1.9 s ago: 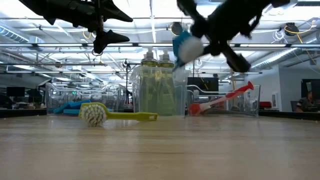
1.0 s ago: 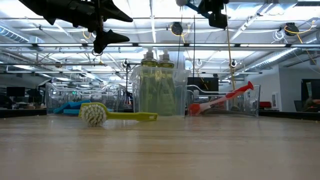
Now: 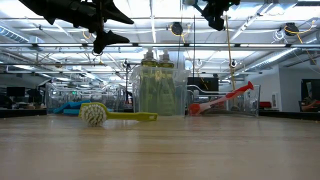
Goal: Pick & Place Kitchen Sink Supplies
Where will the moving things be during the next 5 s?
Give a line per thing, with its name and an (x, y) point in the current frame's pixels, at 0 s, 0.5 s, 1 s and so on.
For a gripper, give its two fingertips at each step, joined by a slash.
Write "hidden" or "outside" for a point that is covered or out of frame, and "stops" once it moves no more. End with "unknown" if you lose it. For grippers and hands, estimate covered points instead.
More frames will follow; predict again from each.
blue dish brush: (197, 6) (203, 18) (206, 40) (215, 55) (221, 67) (221, 78) (220, 84) (219, 91) (218, 100) (217, 106) (217, 106)
robot's left gripper: (130, 41)/(133, 24) (129, 44)/(134, 29) (127, 46)/(133, 32) (127, 45)/(133, 32) (127, 45)/(133, 32) (127, 45)/(133, 32) (127, 45)/(133, 32) (127, 45)/(133, 32) (128, 45)/(133, 32) (128, 45)/(133, 32) (129, 42)/(133, 26)
robot's right gripper: (202, 15)/(202, 14) (203, 21)/(203, 21) (204, 42)/(204, 42) (214, 55)/(214, 55) (221, 71)/(221, 71) (222, 80)/(222, 79) (221, 88)/(221, 87) (222, 95)/(222, 95) (223, 96)/(222, 95) (227, 87)/(224, 85) (222, 51)/(221, 51)

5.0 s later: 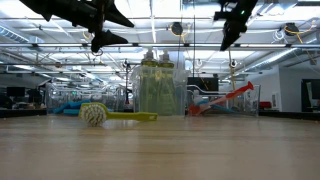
yellow-green dish brush: (117, 115) (117, 115) (117, 115) (117, 115) (117, 115) (117, 115) (115, 115) (116, 104) (139, 48) (165, 19) (167, 19)
robot's left gripper: (129, 42)/(133, 26) (128, 35)/(131, 15) (123, 46)/(130, 26) (124, 70)/(135, 57) (122, 95)/(133, 88) (116, 116)/(127, 114) (109, 126)/(116, 126) (111, 122)/(112, 121) (150, 48)/(151, 46) (171, 20)/(172, 19) (172, 25)/(173, 24)
robot's right gripper: (222, 51)/(221, 51) (232, 21)/(231, 22) (238, 11)/(238, 13) (236, 14)/(236, 16) (235, 15)/(234, 17) (235, 15)/(234, 17) (235, 15)/(234, 17) (235, 15)/(234, 17) outside/(232, 3) (226, 5)/(221, 7) (209, 19)/(205, 17)

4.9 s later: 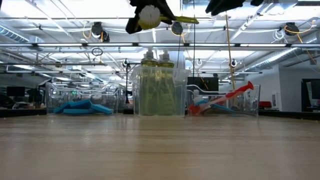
yellow-green dish brush: (167, 19) (165, 22) (168, 30) (171, 37) (173, 37) (174, 39) (174, 39) (175, 38) (181, 42) (191, 54) (209, 50)
robot's left gripper: (171, 24)/(172, 22) (169, 28)/(170, 27) (170, 44)/(171, 43) (178, 41)/(179, 40) (180, 44)/(181, 43) (179, 45)/(180, 44) (179, 46)/(180, 45) (180, 46)/(182, 43) (181, 33)/(187, 24) (152, 31)/(160, 21) (137, 39)/(145, 33)
robot's right gripper: (212, 15)/(207, 14) (197, 28)/(192, 25) (193, 37)/(188, 33) (194, 45)/(188, 42) (195, 45)/(191, 44) (195, 45)/(192, 44) (195, 47)/(193, 47) (194, 48)/(194, 48) (195, 52)/(195, 51) (207, 62)/(206, 62) (218, 53)/(218, 53)

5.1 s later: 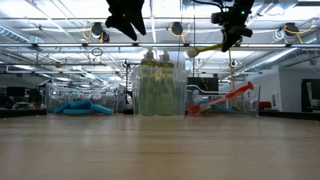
yellow-green dish brush: (214, 48) (221, 65) (217, 78) (215, 85) (217, 87) (220, 96) (222, 107) stops
robot's left gripper: (136, 40)/(144, 35) (135, 42)/(142, 37) (136, 41)/(143, 36) (136, 41)/(143, 36) (136, 41)/(143, 36) (136, 40)/(143, 34) (136, 40)/(143, 33) (134, 28)/(139, 20) (116, 19)/(119, 6) (106, 15)/outside (100, 11)/outside
robot's right gripper: (223, 52)/(223, 52) (234, 65)/(234, 65) (228, 79)/(227, 79) (228, 87)/(228, 87) (228, 87)/(228, 87) (230, 87)/(228, 86) (229, 54)/(228, 53) (231, 20)/(232, 21) (236, 23)/(236, 28) (244, 18)/(243, 26) (244, 11)/(241, 20)

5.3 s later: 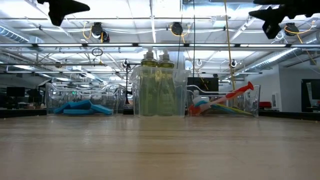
robot's left gripper: (91, 8)/outside (84, 20)/(81, 4) (85, 34)/(82, 20) (73, 36)/(69, 23) (73, 41)/(70, 30) stops
robot's right gripper: (252, 5)/(248, 14) (269, 6)/(264, 15) (263, 16)/(258, 25) (262, 24)/(258, 32) (250, 48)/(247, 55) (246, 53)/(243, 59) (249, 52)/(245, 59) stops

